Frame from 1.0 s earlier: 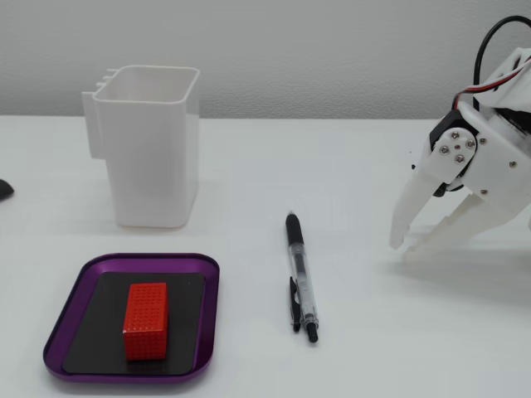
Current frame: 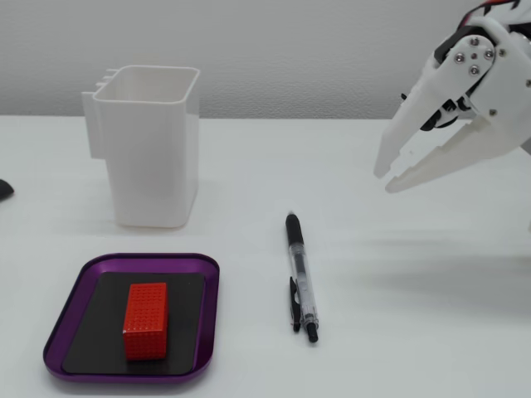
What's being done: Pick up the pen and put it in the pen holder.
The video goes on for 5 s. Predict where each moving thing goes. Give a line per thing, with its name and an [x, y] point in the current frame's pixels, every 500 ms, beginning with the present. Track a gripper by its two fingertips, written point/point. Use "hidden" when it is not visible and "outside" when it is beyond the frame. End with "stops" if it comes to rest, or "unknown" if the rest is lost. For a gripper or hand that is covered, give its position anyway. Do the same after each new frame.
black and clear pen: [302, 276] [302, 276] [302, 276] [302, 276] [311, 276] [319, 276] [276, 167] [219, 31] [105, 39] [95, 51] [108, 79]
white robot gripper: [378, 176]/[388, 190] [328, 244]/[378, 251] [278, 262]/[351, 275] [262, 257]/[336, 271] [283, 266]/[333, 275] [303, 275]/[331, 279] outside outside [81, 43]/[89, 63] [96, 46]/[103, 64] [179, 50]/[199, 72]

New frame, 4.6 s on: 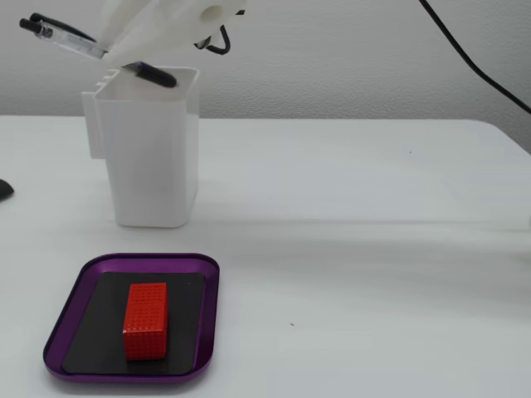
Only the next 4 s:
black and clear pen: [99, 52] [111, 85] [123, 118] [130, 138] stops
white robot gripper: [100, 47]/[107, 64] [199, 51]/[222, 74] [299, 54]/[336, 84] [375, 137]/[411, 160] [381, 237]/[409, 256] [404, 255]/[414, 267] stops

